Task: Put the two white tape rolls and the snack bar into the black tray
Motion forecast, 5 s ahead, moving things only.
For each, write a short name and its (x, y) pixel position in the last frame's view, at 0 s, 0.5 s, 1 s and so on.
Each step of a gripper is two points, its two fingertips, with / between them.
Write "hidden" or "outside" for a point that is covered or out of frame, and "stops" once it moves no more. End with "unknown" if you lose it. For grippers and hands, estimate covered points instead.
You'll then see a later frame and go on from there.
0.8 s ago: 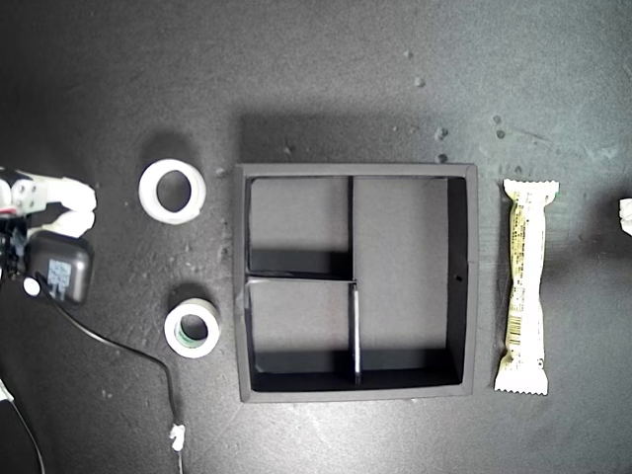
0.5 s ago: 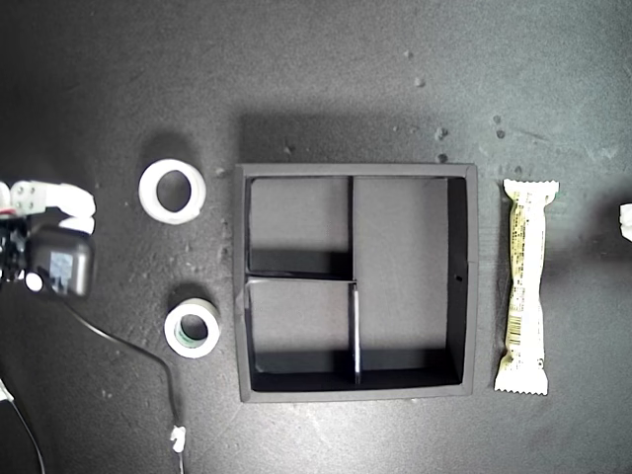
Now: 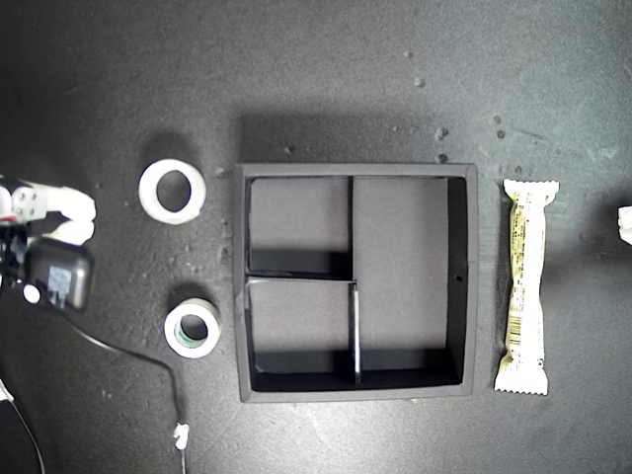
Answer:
large white tape roll: (172, 192) (172, 192) (172, 192) (172, 192) (172, 192) (180, 189) (188, 186) (213, 195) (266, 219) (285, 226) (296, 235)
yellow wrapped snack bar: (525, 287) (525, 287) (525, 287) (525, 287) (525, 287) (525, 287) (525, 287) (521, 306) (511, 354) (461, 364) (406, 320)
robot's left gripper: (77, 225)/(77, 225) (92, 244)/(92, 244) (140, 300)/(140, 300) (167, 238)/(170, 220) (170, 221)/(177, 202) (158, 216)/(167, 196) (171, 197)/(172, 194) (213, 227)/(214, 225) (259, 257)/(260, 254) (278, 254)/(280, 251) (267, 274)/(284, 249)
robot's right gripper: (624, 236)/(624, 235) (583, 239)/(583, 238) (584, 201)/(584, 200) (600, 174)/(600, 173) (589, 297)/(567, 263) (577, 334)/(540, 318) (563, 300)/(525, 278) (534, 306)/(505, 293) (554, 347)/(544, 344) (428, 382)/(417, 383) (452, 349)/(396, 350)

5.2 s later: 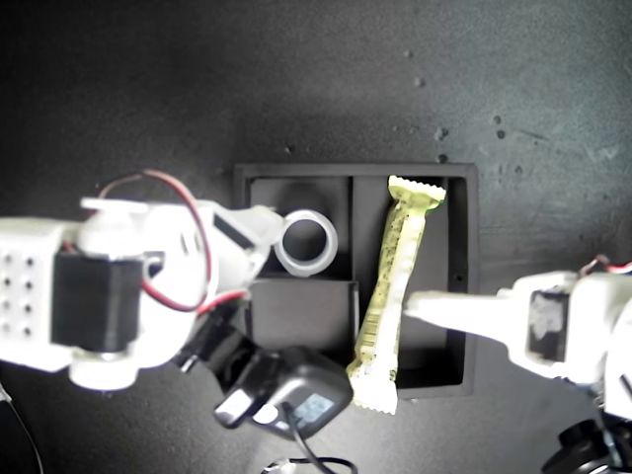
small white tape roll: hidden (192, 328) (192, 328) (200, 327) (230, 325) (279, 326) (309, 323) hidden hidden (300, 334) (305, 317)
robot's left gripper: (243, 273)/(259, 247) (179, 332)/(185, 312) (193, 372)/(198, 355) (190, 357)/(195, 340) (195, 334)/(196, 331) (294, 352)/(295, 349) (291, 357)/(297, 344) (267, 378)/(282, 349) (233, 340)/(241, 320) (107, 211)/(107, 211) (91, 214)/(91, 214)
robot's right gripper: (492, 310)/(433, 301) outside outside outside outside (625, 307)/(625, 303) (618, 311)/(617, 307) (618, 312)/(617, 308) (624, 297)/(624, 296) (612, 260)/(612, 260) (613, 225)/(613, 225)

